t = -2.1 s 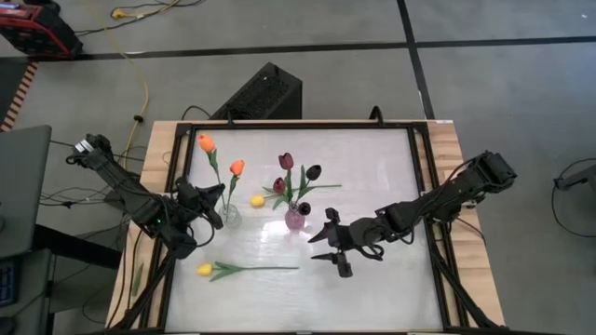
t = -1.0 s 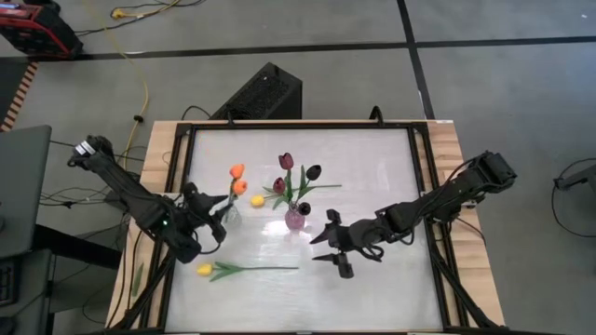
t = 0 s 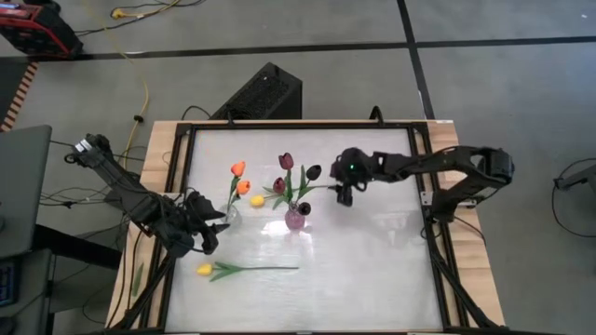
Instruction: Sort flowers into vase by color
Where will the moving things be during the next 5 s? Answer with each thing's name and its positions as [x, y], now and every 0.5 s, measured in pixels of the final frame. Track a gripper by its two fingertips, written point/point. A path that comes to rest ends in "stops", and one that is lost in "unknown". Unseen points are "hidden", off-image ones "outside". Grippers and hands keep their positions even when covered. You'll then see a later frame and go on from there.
yellow tulip: [287, 194] [291, 190] [294, 187] [308, 188] [324, 173] [326, 160] [283, 225] [244, 247] [232, 249] [224, 257] [226, 228]
robot's left gripper: [226, 215]/[230, 224] [227, 213]/[230, 222] [226, 214]/[230, 223] [228, 214]/[231, 224] [236, 227]/[237, 239] [250, 240]/[250, 252] [275, 246]/[275, 259] [278, 245]/[278, 259] [276, 249]/[276, 259] [272, 252]/[272, 253] [262, 232]/[262, 232]
robot's right gripper: [328, 189]/[330, 178] [331, 192]/[332, 183] [345, 199]/[346, 199] [361, 217]/[361, 217] [358, 214]/[358, 214] [351, 198]/[351, 198] [327, 237]/[327, 237] [293, 256]/[293, 256] [285, 254]/[285, 254] [285, 254]/[285, 253] [285, 259]/[285, 246]

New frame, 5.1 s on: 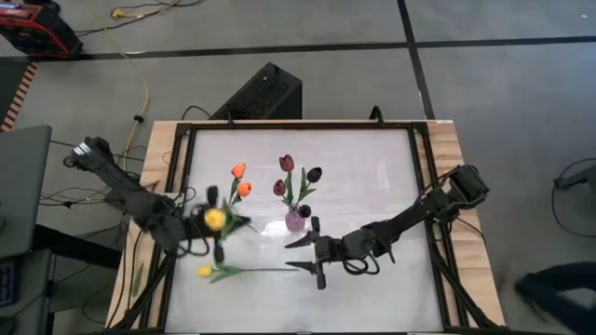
yellow tulip: [226, 221] [210, 186] [207, 183] [212, 184] [222, 181] stops
yellow tulip: [235, 270] [235, 270] [235, 270] [235, 270] [235, 270] [235, 270] [235, 270] [235, 270] [236, 269] [243, 290] [239, 262]
robot's left gripper: [252, 222]/[252, 222] [225, 200]/[225, 200] [222, 191]/[222, 191] [223, 192]/[223, 193] [220, 196]/[225, 207] [216, 228]/[217, 239] [236, 264]/[234, 278] [241, 273]/[238, 287] [243, 259]/[240, 274] [243, 241]/[241, 256] [261, 258]/[258, 275]
robot's right gripper: [286, 261]/[285, 246] [286, 258]/[286, 242] [286, 257]/[286, 241] [286, 257]/[286, 241] [286, 257]/[286, 241] [291, 268]/[289, 252] [277, 277]/[277, 262] [272, 270]/[274, 258] [290, 265]/[290, 264] [292, 282]/[292, 281] [281, 262]/[281, 261]

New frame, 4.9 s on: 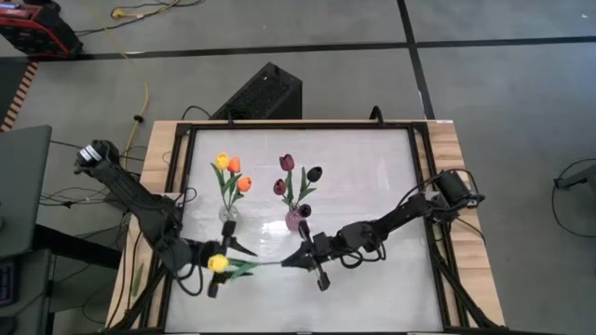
yellow tulip: [238, 265] [239, 253] [238, 251] [238, 256] [232, 242] [219, 217] [206, 193] [206, 195] [210, 204] [214, 213] [219, 221]
robot's left gripper: [256, 255]/[253, 271] [273, 254]/[270, 272] [272, 247]/[271, 261] [271, 256]/[271, 256] [256, 246]/[256, 246] [223, 211]/[223, 211] [219, 194]/[219, 194] [219, 193]/[219, 193] [222, 199]/[222, 201] [218, 213]/[220, 223] [201, 247]/[201, 254]
robot's right gripper: [283, 266]/[282, 265] [281, 256]/[280, 255] [280, 254]/[280, 254] [281, 256]/[279, 249] [285, 261]/[283, 243] [294, 268]/[292, 251] [294, 268]/[292, 251] [294, 268]/[292, 251] [295, 269]/[293, 252] [304, 268]/[301, 251] [321, 276]/[316, 258]

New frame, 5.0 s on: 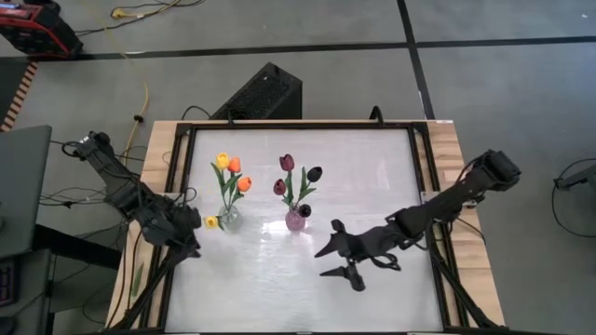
yellow tulip: [219, 221] [219, 221] [220, 221] [220, 221] [220, 221] [221, 223] [224, 230] [227, 234] stops
robot's left gripper: [201, 247]/[201, 254] [203, 248]/[203, 250] [205, 207]/[205, 207] [217, 196]/[217, 196] [215, 200]/[215, 200] [220, 215]/[220, 215] [227, 220]/[227, 220] stops
robot's right gripper: [321, 276]/[316, 258] [331, 291]/[324, 272] [320, 271]/[316, 252] [316, 233]/[314, 217] [332, 217]/[332, 216] [346, 221]/[346, 221] [350, 220]/[350, 220] [350, 208]/[351, 205] stops

